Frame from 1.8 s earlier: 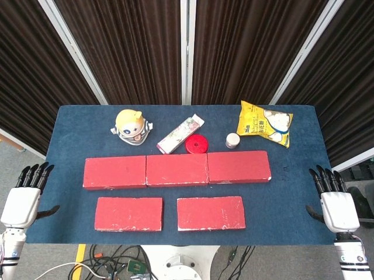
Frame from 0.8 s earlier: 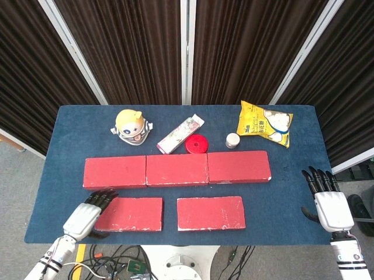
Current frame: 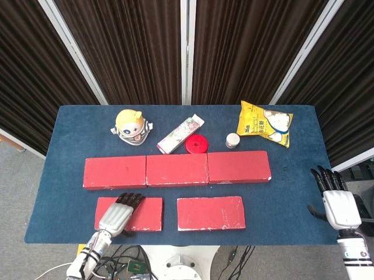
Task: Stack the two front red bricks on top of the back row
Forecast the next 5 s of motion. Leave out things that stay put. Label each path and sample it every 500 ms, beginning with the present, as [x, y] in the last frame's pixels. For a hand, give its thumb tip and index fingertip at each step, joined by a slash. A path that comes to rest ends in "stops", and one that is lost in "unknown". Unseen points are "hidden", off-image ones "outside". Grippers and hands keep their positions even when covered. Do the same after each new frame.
red brick: [129, 214] [129, 213] [128, 212] [127, 201] [129, 179] [141, 166] [142, 168] stops
left robot hand: [134, 234]/[144, 197] [134, 232]/[145, 193] [133, 232]/[144, 192] [131, 220]/[142, 180] [135, 198]/[143, 158] [148, 181]/[154, 145] [149, 183]/[155, 147] stops
right robot hand: [309, 206]/[311, 169] [309, 205]/[313, 169] [310, 204]/[315, 169] [311, 204]/[316, 168] [311, 202]/[316, 167] stops

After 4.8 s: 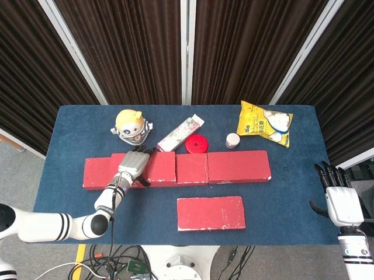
left robot hand: [150, 184]/[155, 149] [149, 184]/[155, 148] [149, 184]/[155, 148] [148, 185]/[157, 149] [149, 185]/[156, 149] [150, 185]/[159, 148] [128, 183]/[133, 143] [82, 183]/[79, 140] [62, 191]/[53, 148] [53, 191]/[41, 150] [51, 193]/[39, 152]
right robot hand: [309, 201]/[314, 164] [310, 201]/[315, 165] [310, 202]/[316, 165] [311, 202]/[316, 166] [311, 202]/[317, 166] [312, 202]/[317, 165] [303, 207]/[303, 169] [278, 220]/[264, 182] [248, 231]/[227, 196] [227, 232]/[207, 197] [224, 232]/[205, 195]

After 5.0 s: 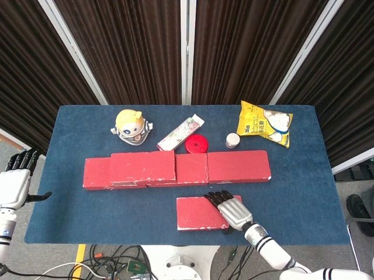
red brick: [210, 213] [210, 211] [211, 210] [218, 201] [231, 175] [228, 161] [216, 164] [212, 165] [210, 165] stops
left robot hand: [51, 193]/[39, 152] [52, 194]/[40, 152] [53, 195]/[42, 153] [54, 195]/[43, 152] [56, 195]/[46, 152] [59, 194]/[51, 152] [57, 194]/[50, 152] [56, 194]/[47, 152] [54, 194]/[45, 152] stops
right robot hand: [224, 232]/[205, 195] [221, 228]/[205, 192] [222, 227]/[206, 191] [231, 219]/[213, 181] [244, 193]/[227, 156] [240, 177]/[224, 141] [227, 179]/[211, 145] [223, 180]/[207, 146] [221, 179]/[205, 145] [219, 180]/[204, 145] [218, 179]/[202, 145]

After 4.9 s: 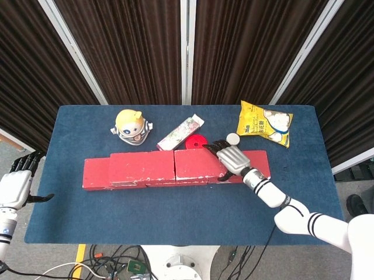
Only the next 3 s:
left robot hand: [54, 195]/[44, 153] [53, 195]/[43, 153] [53, 196]/[43, 153] [52, 196]/[42, 153] [51, 195]/[42, 153] [52, 194]/[41, 152] [55, 203]/[53, 161]
right robot hand: [218, 179]/[202, 145] [217, 180]/[201, 146] [216, 180]/[201, 146] [216, 181]/[200, 147] [216, 182]/[200, 148] [235, 177]/[219, 141] [294, 196]/[289, 157]

